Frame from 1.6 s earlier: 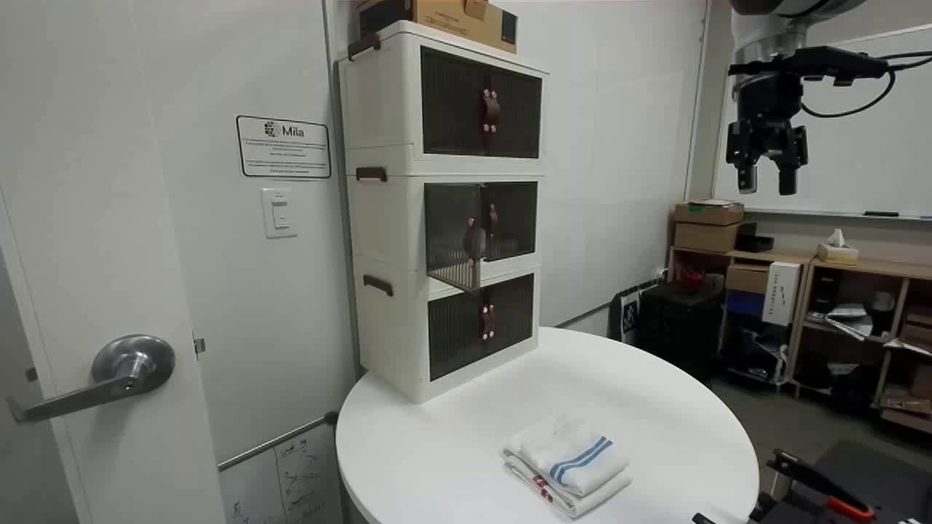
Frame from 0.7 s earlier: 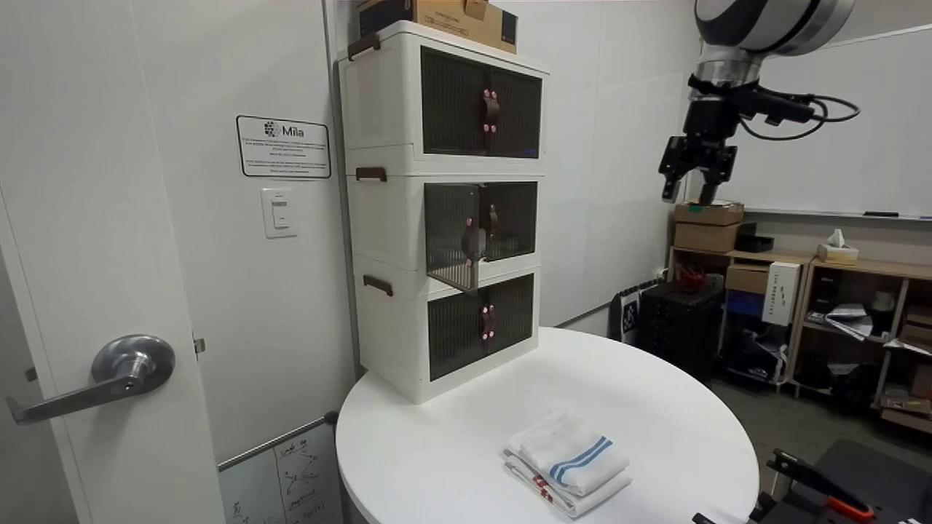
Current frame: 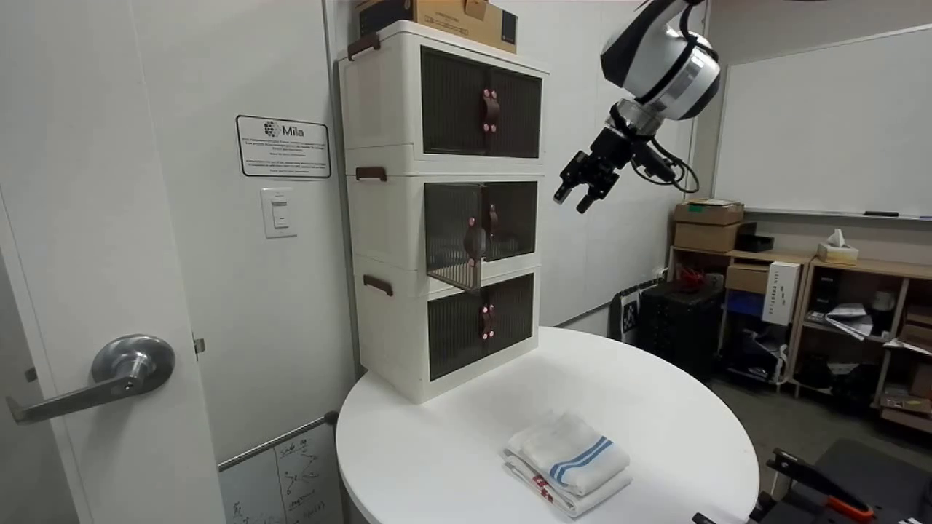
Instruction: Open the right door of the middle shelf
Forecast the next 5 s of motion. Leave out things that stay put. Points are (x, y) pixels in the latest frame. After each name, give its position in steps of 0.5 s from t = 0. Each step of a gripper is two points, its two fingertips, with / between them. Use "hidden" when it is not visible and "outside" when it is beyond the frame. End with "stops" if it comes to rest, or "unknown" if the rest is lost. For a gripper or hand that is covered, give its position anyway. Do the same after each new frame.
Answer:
gripper: (579, 212)/(558, 204) (546, 230)/(533, 227) (520, 234)/(508, 229) (504, 234)/(495, 226) (498, 229)/(492, 221) (490, 232)/(485, 225) (489, 229)/(487, 227) (498, 230)/(498, 230) (518, 231)/(517, 229) (539, 211)/(532, 202) (543, 184)/(523, 169)

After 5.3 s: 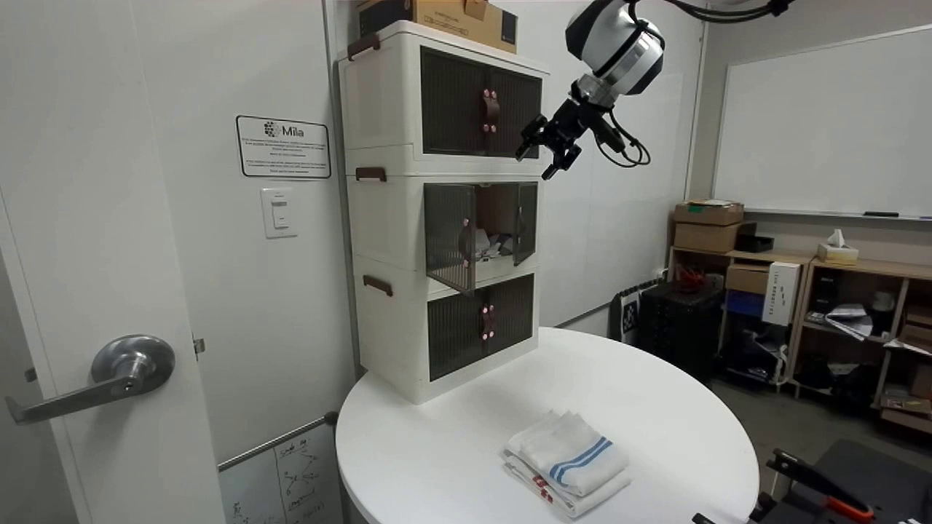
translucent ribbed cabinet door with brown handle: (526, 221) (526, 221) (526, 221) (526, 221) (527, 223) (527, 223) (527, 223) (541, 222) (555, 222) (567, 221) (567, 221)
gripper: (543, 179)/(518, 162) (542, 149)/(507, 135) (545, 178)/(508, 173) (554, 185)/(519, 182) (565, 185)/(530, 182) (568, 182)/(533, 178) (532, 168)/(497, 158) (542, 205)/(507, 199) (585, 199)/(551, 195) (629, 199)/(596, 197) (611, 175)/(581, 171)

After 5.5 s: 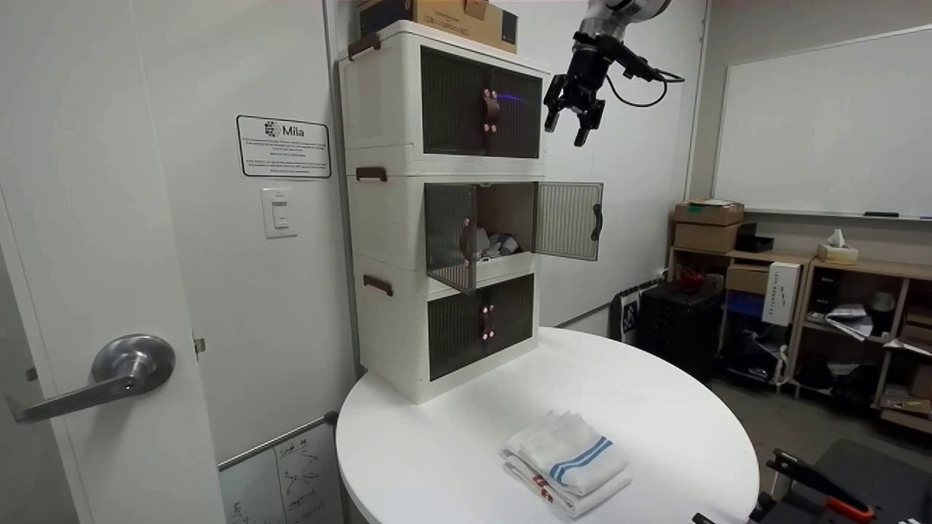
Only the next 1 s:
gripper: (579, 147)/(551, 135) (585, 166)/(564, 163) (600, 189)/(578, 193)

